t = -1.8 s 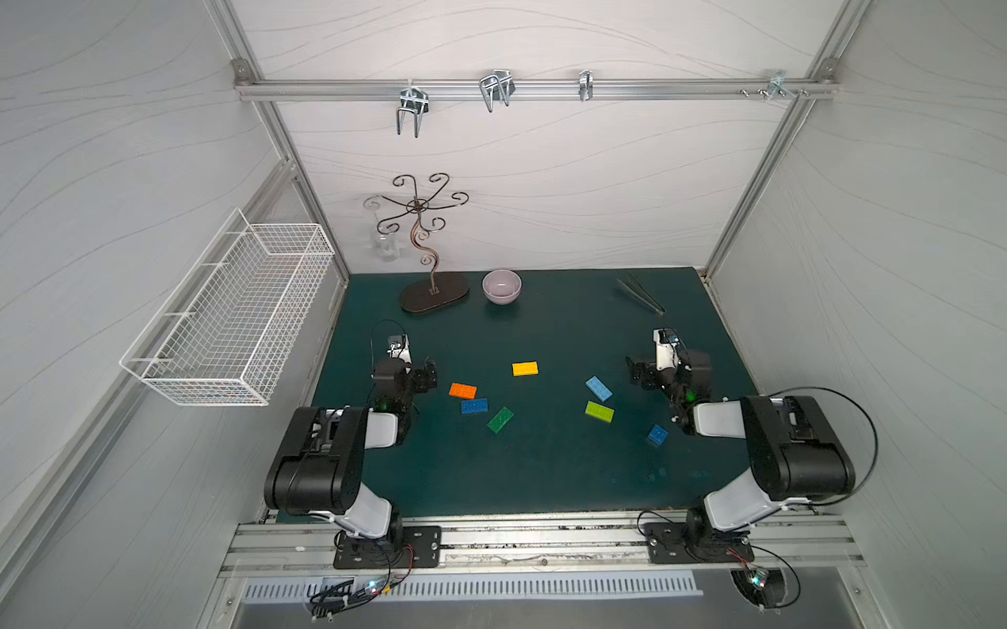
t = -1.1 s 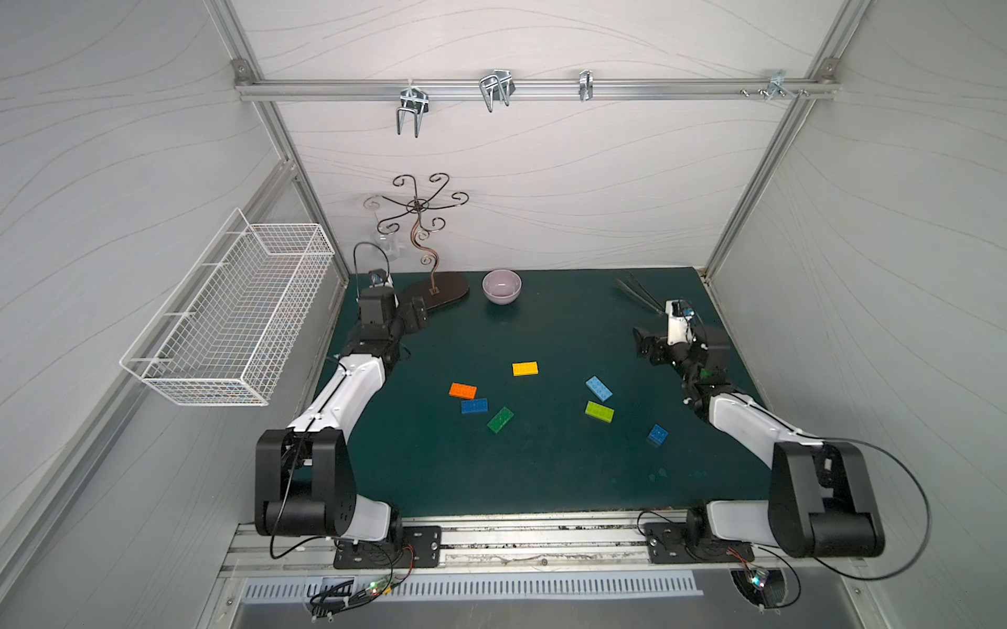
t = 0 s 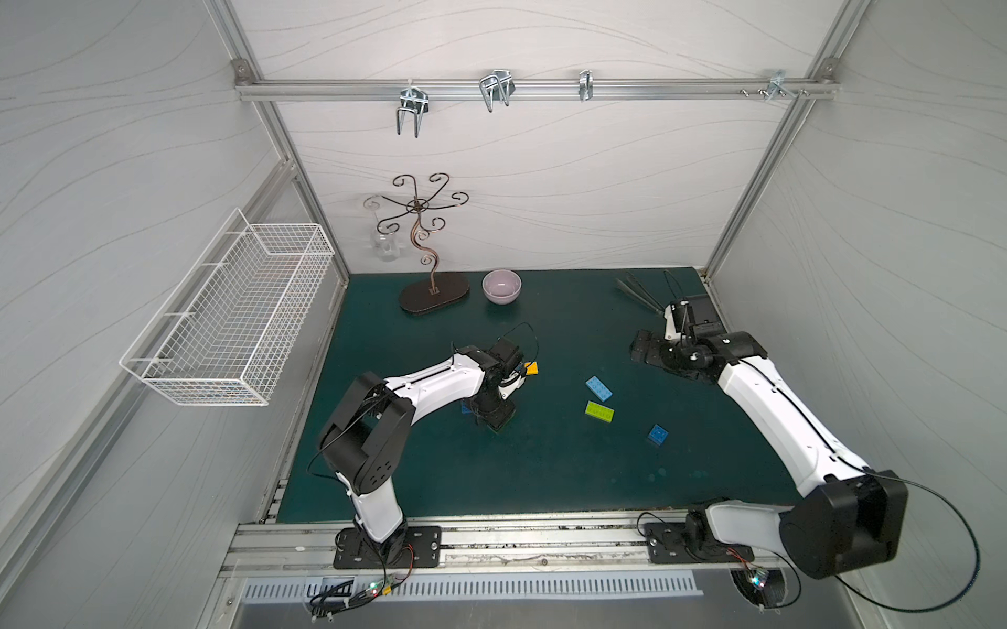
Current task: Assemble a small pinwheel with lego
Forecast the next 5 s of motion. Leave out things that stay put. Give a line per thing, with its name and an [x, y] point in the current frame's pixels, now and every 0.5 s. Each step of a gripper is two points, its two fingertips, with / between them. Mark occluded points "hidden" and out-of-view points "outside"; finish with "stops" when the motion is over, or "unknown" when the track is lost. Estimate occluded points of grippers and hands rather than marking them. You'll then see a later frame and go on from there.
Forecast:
lime green lego brick: [599, 412] [599, 412] [599, 412] [599, 412] [599, 412] [599, 412] [593, 416] [571, 421] [554, 420] stops
left gripper: [488, 418]/[505, 426] [491, 420]/[505, 428] [499, 417]/[505, 428] [512, 416]/[515, 427] [502, 384]/[500, 403] [479, 343]/[475, 371] [457, 325]/[462, 353] [437, 329]/[447, 352] stops
right gripper: [637, 332]/[631, 357] [636, 333]/[631, 362] [640, 346]/[636, 376] [634, 355]/[631, 385] [617, 382]/[614, 405] [603, 406]/[598, 421] [597, 410]/[591, 424] [574, 414]/[573, 428] [558, 414]/[558, 428] stops

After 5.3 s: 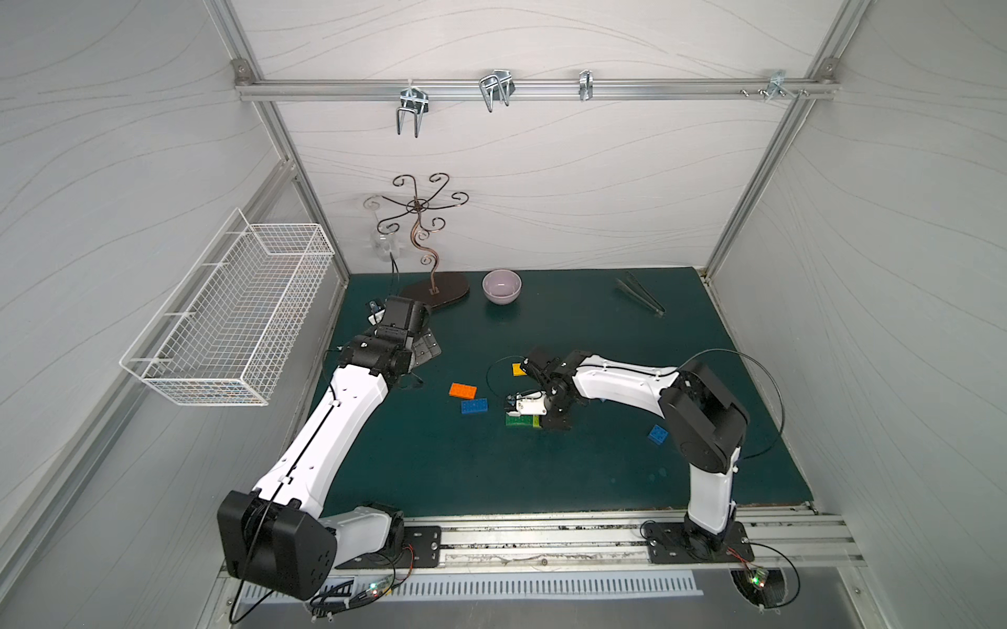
light blue lego brick: [598, 388] [598, 388] [598, 388] [598, 388] [596, 389] [588, 392] [541, 400] [531, 407] stops
left gripper: [430, 330]/[441, 352] [432, 330]/[443, 352] [437, 330]/[449, 355] [455, 341]/[464, 366] [476, 361]/[479, 382] [477, 379]/[477, 392] [482, 395]/[480, 405] stops
right gripper: [551, 415]/[551, 429] [551, 415]/[551, 429] [564, 395]/[566, 410] [596, 364]/[596, 380] [603, 384]/[592, 395] [596, 388]/[588, 401] [550, 396]/[549, 410] [539, 401]/[539, 416] [540, 406]/[540, 420] [539, 406]/[539, 420] [542, 399]/[542, 412]

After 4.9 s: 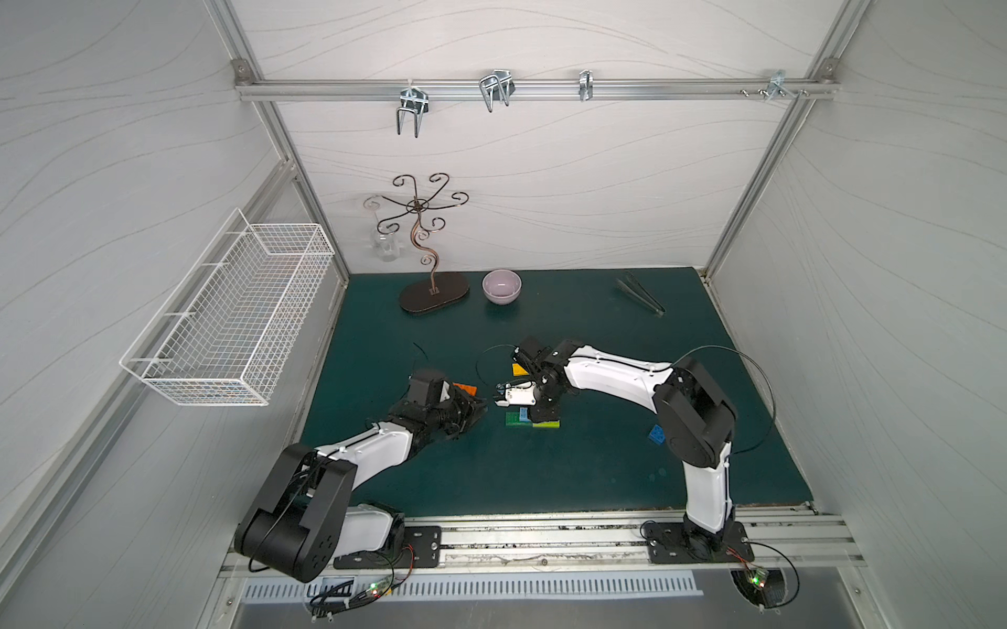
left gripper: [481, 403]/[480, 412] [499, 385]/[494, 396] [519, 403]/[513, 412] [519, 405]/[513, 414] [521, 409]/[514, 417] [521, 409]/[514, 417] [520, 407]/[514, 415] [516, 399]/[510, 408] [523, 406]/[517, 414] stops
right gripper: [538, 407]/[538, 421] [556, 369]/[556, 380] [547, 405]/[548, 413] stops

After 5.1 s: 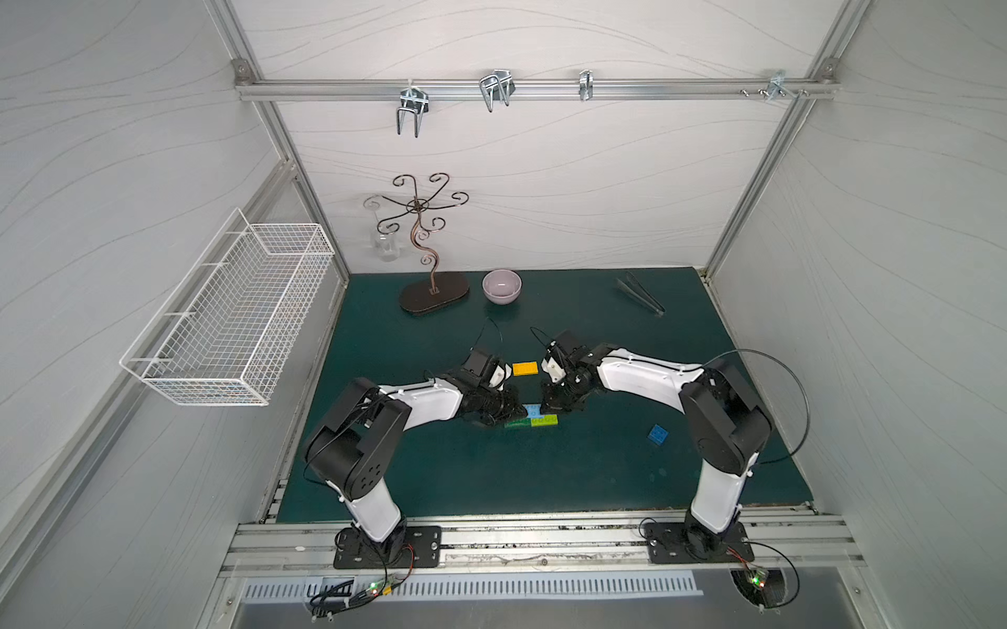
orange lego brick: hidden hidden hidden [463, 390] [463, 390] [463, 391] [463, 392] [463, 392] [471, 383] [490, 372] [505, 397]
left gripper: [527, 410]/[521, 417] [529, 409]/[522, 415] [529, 409]/[522, 415] [500, 379]/[489, 390] [464, 366]/[445, 380] [465, 380]/[448, 394] [466, 384]/[454, 398] [466, 385]/[455, 398] [475, 377]/[464, 389] [496, 367]/[483, 375] [513, 392]/[496, 395]
right gripper: [541, 406]/[543, 414] [540, 403]/[541, 410] [541, 403]/[543, 410] [548, 383]/[549, 392] [569, 376]/[569, 388] [582, 379]/[582, 390] [585, 379]/[585, 391] [586, 381]/[586, 392] [588, 379]/[588, 391] [584, 381]/[584, 393] [565, 393]/[564, 402]

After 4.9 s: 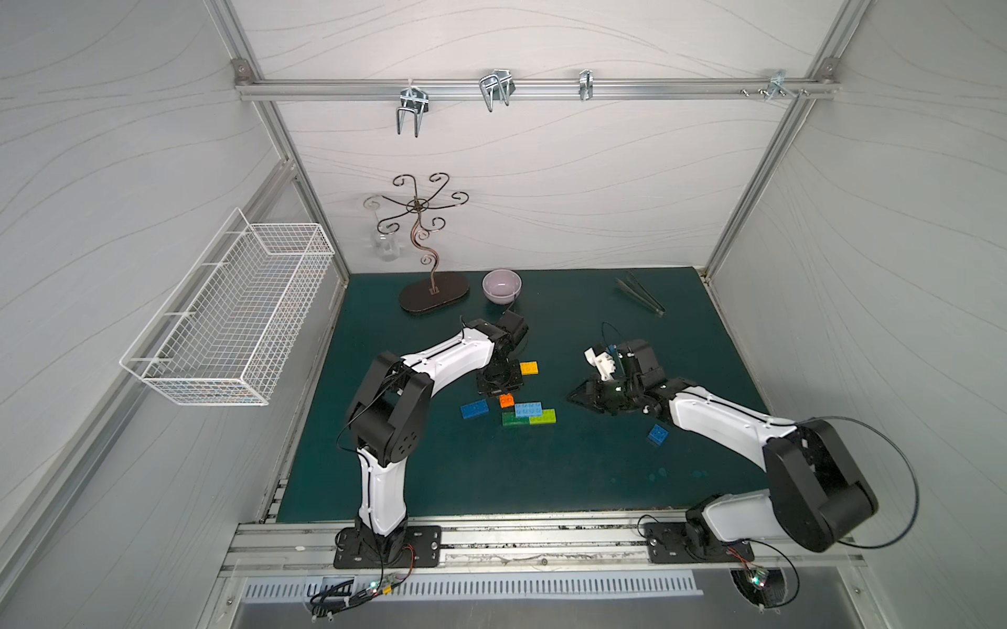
right gripper: [570, 392]/[570, 401] [533, 401]/[532, 410] [522, 403]/[521, 413] [519, 403]/[518, 414] [520, 406]/[518, 417] stops

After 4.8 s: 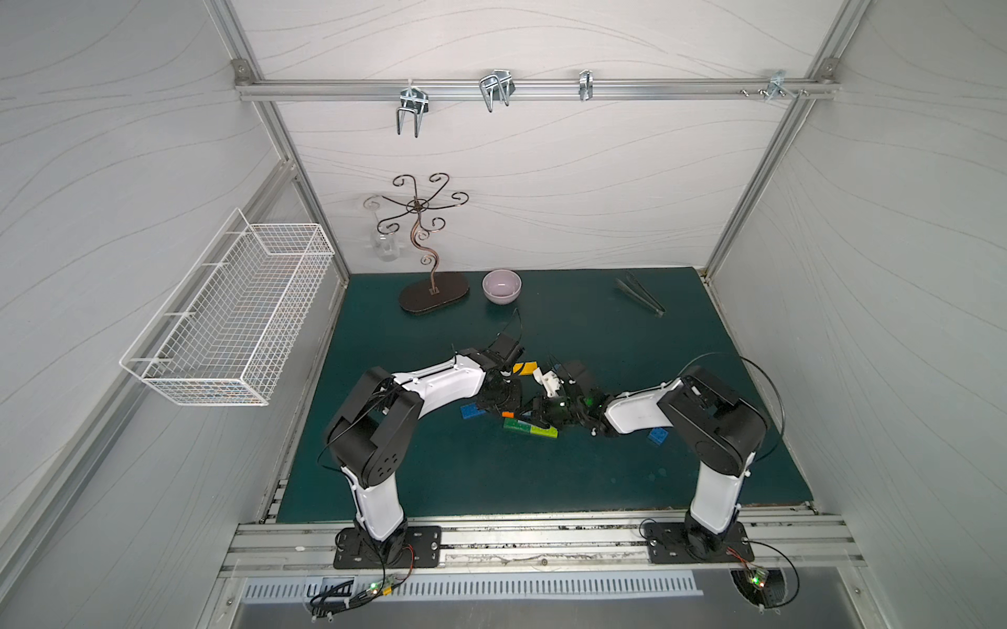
left gripper: [519, 409]/[502, 409] [521, 409]/[504, 409] [521, 409]/[505, 413] [521, 409]/[507, 417] [520, 405]/[510, 418] [520, 398]/[514, 417] [519, 392]/[518, 417] [516, 407]/[513, 429] [512, 419]/[509, 439] [515, 414]/[511, 434] [513, 399]/[510, 420]
right gripper: [526, 410]/[522, 421] [522, 410]/[519, 421] [527, 410]/[525, 421] [532, 410]/[531, 421] [540, 407]/[541, 417] [551, 401]/[554, 411] [562, 395]/[566, 404] [560, 394]/[565, 403] stops

